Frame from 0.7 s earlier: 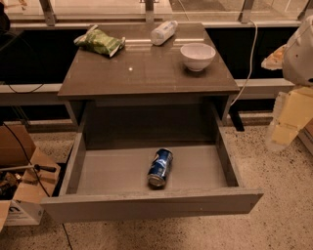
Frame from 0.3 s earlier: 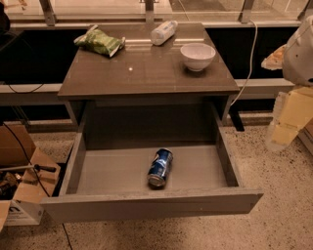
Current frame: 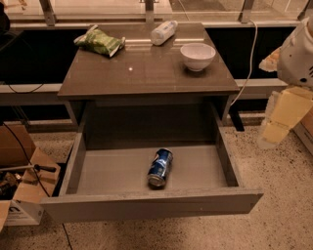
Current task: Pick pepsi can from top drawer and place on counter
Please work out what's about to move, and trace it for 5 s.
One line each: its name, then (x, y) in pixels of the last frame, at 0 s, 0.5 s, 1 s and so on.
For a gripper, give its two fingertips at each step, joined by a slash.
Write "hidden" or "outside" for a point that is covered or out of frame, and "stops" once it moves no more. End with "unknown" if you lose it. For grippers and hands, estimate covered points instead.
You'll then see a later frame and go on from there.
robot gripper with yellow fingers: (265, 145)/(260, 66) (234, 141)/(251, 77) (216, 139)/(242, 87) (204, 139)/(232, 95) (192, 138)/(223, 104) (181, 140)/(216, 115) (171, 142)/(209, 127) (163, 147)/(207, 141) (157, 152)/(205, 149) (151, 156)/(200, 155) (148, 163)/(190, 161)

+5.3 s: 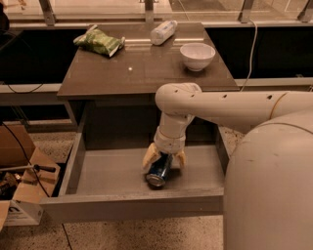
blue pepsi can: (160, 168) (167, 167) (173, 160) (175, 148) (178, 125) (183, 96) (187, 67) (180, 57) (170, 63) (159, 62) (153, 59)
robot gripper with yellow fingers: (145, 167)/(183, 166) (155, 168)/(180, 166) (162, 162)/(185, 163) (166, 150)/(188, 151) (169, 128)/(188, 126) (173, 101)/(186, 95) (178, 74)/(185, 64) (172, 64)/(178, 55) (162, 71)/(168, 60) (151, 69)/(156, 58) (145, 65)/(151, 55)

